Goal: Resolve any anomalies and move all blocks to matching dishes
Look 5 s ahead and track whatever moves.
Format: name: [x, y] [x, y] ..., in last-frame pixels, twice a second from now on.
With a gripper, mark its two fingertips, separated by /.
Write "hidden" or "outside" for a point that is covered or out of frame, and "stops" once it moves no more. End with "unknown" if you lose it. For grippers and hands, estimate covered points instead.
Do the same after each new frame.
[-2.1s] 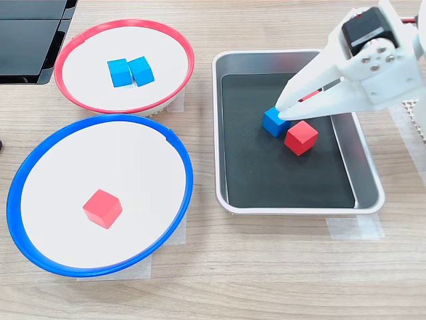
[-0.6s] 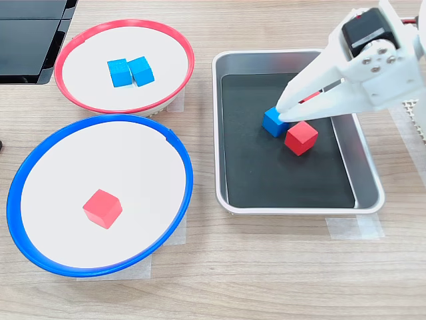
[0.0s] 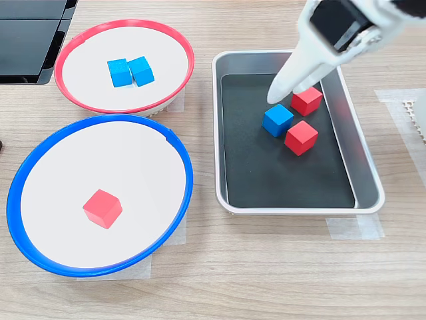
blue cube: [278, 121] [231, 127] [183, 134] [142, 151] [128, 199] [128, 202] [137, 212] stops
red cube: [102, 209] [102, 209] [102, 209] [101, 209] [97, 213] [96, 213] [92, 217] [103, 117] [138, 74] [127, 84] [122, 87]
gripper: [286, 98]/[275, 81] [286, 113]/[268, 98] [267, 119]/[265, 118] [136, 161]/[135, 159] [136, 166]/[127, 148] [88, 174]/[77, 154] [109, 211]/[97, 197] [101, 159]/[100, 157] [149, 78]/[148, 75] [155, 74]/[145, 55] [139, 71]/[132, 56]

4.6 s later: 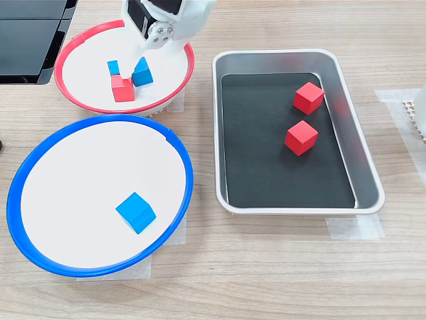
red cube: [122, 87] [122, 87] [122, 86] [115, 89] [110, 89] hidden hidden [109, 89] stops
blue cube: [140, 71] [141, 71] [141, 71] [139, 74] [140, 69] [118, 92] [93, 141] [111, 194] [113, 193] [115, 192] [116, 191]
red cube: [301, 138] [301, 138] [301, 138] [301, 138] [301, 138] [301, 138] [301, 138] [301, 138] [301, 137] [302, 137] [282, 124]
gripper: [154, 77]/[144, 59] [140, 70]/[132, 55] [164, 70]/[153, 58] [158, 87]/[147, 76] [147, 77]/[138, 67] [138, 64]/[137, 63] [101, 158]/[100, 156] [140, 170]/[127, 151] [261, 105]/[247, 93] [302, 132]/[284, 121] [292, 136]/[291, 135]

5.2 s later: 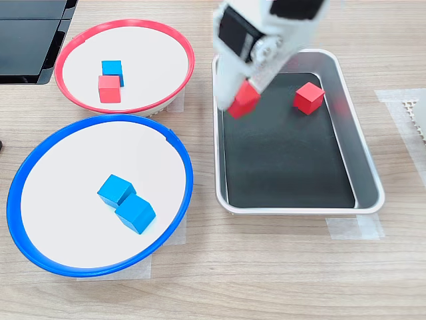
blue cube: [113, 73] [113, 73] [113, 73] [113, 73] [114, 73] [97, 46] [97, 122] [100, 188] [98, 196] [96, 205] [95, 208]
red cube: [242, 99] [158, 74] [134, 87] [134, 87] [134, 87] [134, 87] hidden hidden hidden [134, 87] [134, 87]
gripper: [241, 108]/[240, 107] [157, 82]/[156, 81] [140, 77]/[134, 59] [116, 50]/[114, 32] [116, 77]/[112, 62] [110, 73]/[109, 72] [70, 96]/[70, 95] [108, 184]/[98, 164] [186, 109]/[173, 89] [301, 85]/[287, 75] [308, 86]/[293, 76]

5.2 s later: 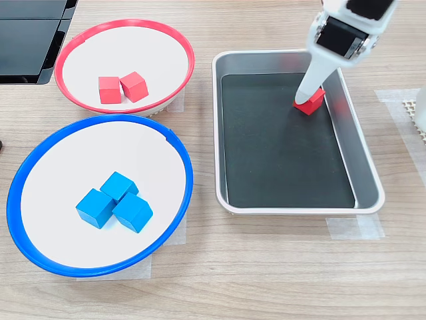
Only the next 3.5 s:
red cube: [308, 98] [308, 103] [196, 49] [104, 65] [136, 69] stops
gripper: [308, 89]/[293, 79] [301, 105]/[300, 104] [191, 59]/[191, 58] [98, 45]/[95, 26] [101, 8]/[101, 7] [237, 86]/[237, 86] [275, 110]/[275, 109] [275, 110]/[275, 109]

